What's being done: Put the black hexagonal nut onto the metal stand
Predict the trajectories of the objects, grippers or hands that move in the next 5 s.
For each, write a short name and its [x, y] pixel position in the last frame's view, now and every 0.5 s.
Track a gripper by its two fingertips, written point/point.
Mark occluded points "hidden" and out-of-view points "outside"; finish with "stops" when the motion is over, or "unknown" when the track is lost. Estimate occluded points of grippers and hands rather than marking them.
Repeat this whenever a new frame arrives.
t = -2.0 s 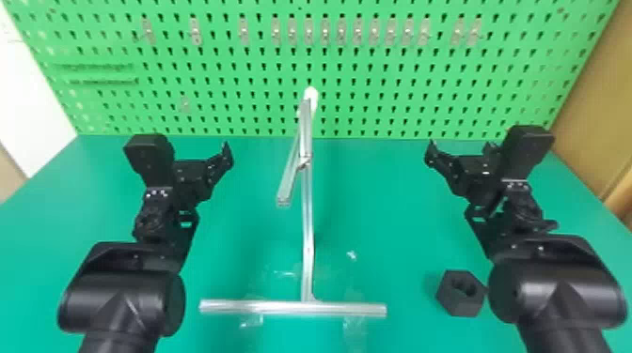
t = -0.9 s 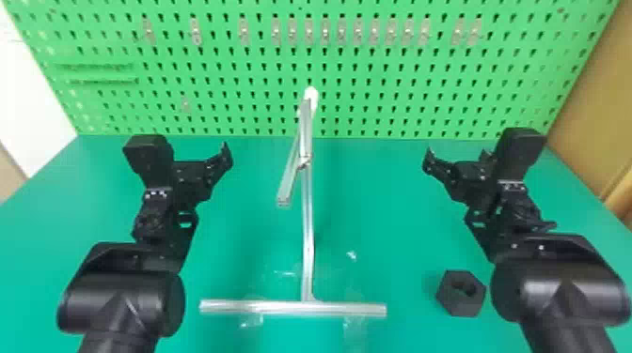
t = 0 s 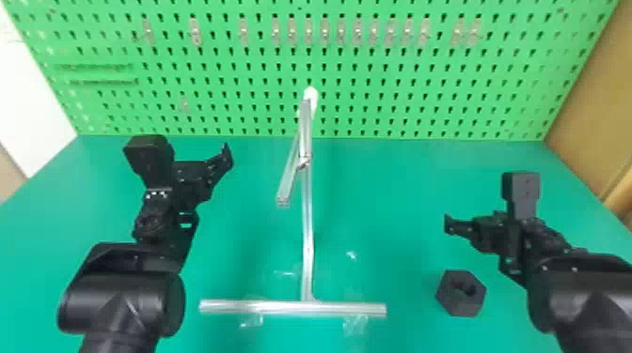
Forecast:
black hexagonal nut: [461, 294] [461, 294] [461, 294] [461, 294] [461, 294] [461, 294] [463, 294] [468, 288] [466, 272] [460, 233] [450, 189]
robot's right gripper: [446, 218]/[491, 214] [452, 242]/[496, 239] [461, 263]/[505, 261] [459, 276]/[501, 275] [459, 278]/[502, 276] [464, 286]/[506, 285] [466, 288]/[497, 287] [474, 286]/[486, 285] [476, 269]/[486, 268] [468, 232]/[478, 229] [461, 180]/[471, 177]

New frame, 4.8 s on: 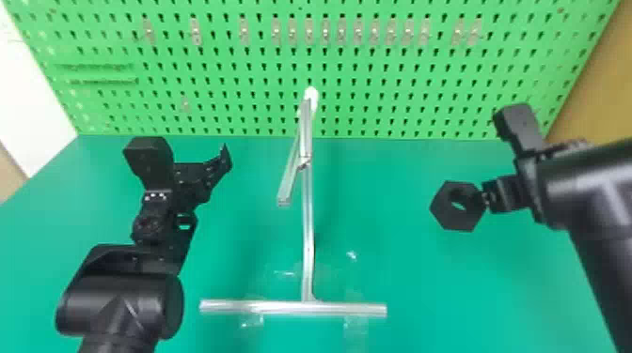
black hexagonal nut: [458, 206] [437, 163] [417, 122] [395, 96] [373, 82] [355, 77] [339, 75] [323, 74] [314, 78] [309, 85] [308, 90]
robot's right gripper: [465, 203]/[476, 200] [448, 151]/[457, 148] [422, 117]/[430, 113] [398, 90]/[405, 86] [374, 76]/[381, 70] [359, 69]/[366, 63] [341, 61]/[348, 55] [325, 66]/[332, 60] [316, 70]/[323, 64] [309, 79]/[316, 74] [311, 83]/[318, 78]

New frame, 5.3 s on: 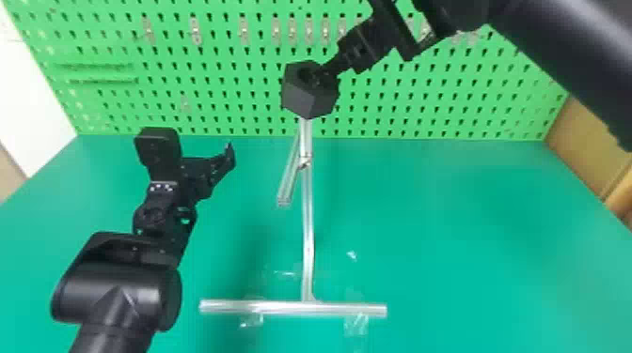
black hexagonal nut: [310, 90] [312, 89] [310, 94] [308, 95] [307, 102] [309, 122] [311, 141] stops
robot's left gripper: [177, 142]/[228, 145] [177, 141]/[227, 144] [177, 141]/[228, 144] [177, 141]/[228, 144] [177, 141]/[228, 144] [177, 141]/[228, 144] [176, 141]/[227, 144] [169, 141]/[221, 144] [164, 141]/[216, 142] stops
robot's right gripper: [312, 84]/[319, 78] [314, 83]/[321, 77] [313, 91]/[319, 86] [310, 89]/[316, 84] [307, 89]/[316, 83] [303, 90]/[321, 77] [303, 87]/[331, 70] [327, 45]/[357, 40] [369, 25]/[405, 27] [405, 62]/[445, 68] [424, 102]/[467, 108]

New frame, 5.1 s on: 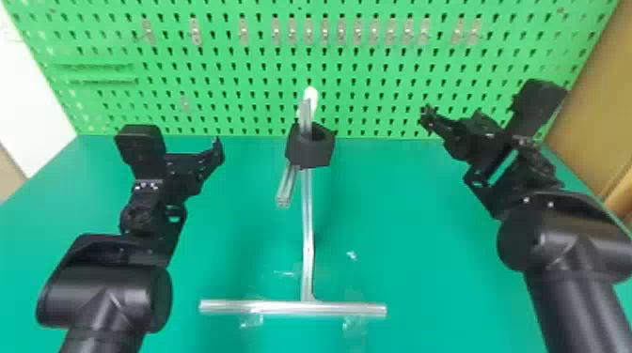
robot's right gripper: [426, 107]/[471, 114] [427, 127]/[475, 130] [428, 134]/[477, 136] [427, 142]/[476, 145] stops

